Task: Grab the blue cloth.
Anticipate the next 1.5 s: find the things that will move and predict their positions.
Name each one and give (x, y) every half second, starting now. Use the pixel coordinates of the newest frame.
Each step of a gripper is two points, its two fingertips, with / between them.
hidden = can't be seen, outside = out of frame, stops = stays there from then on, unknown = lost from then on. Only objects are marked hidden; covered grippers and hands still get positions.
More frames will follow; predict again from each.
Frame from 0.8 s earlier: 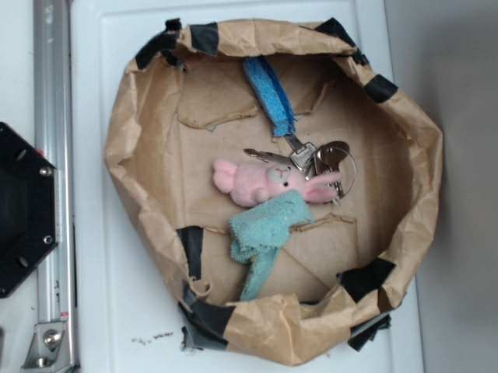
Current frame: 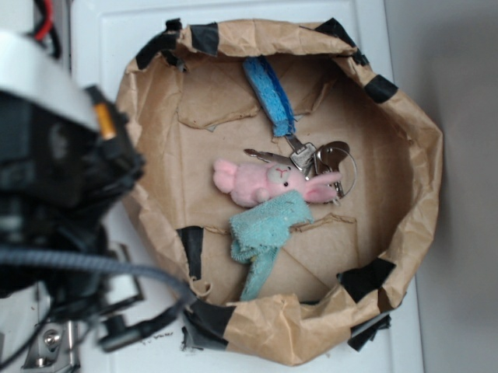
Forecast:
black robot gripper: (140, 169)/(97, 204) (259, 143)/(202, 166) (286, 173)/(219, 159) (324, 239)/(245, 214)

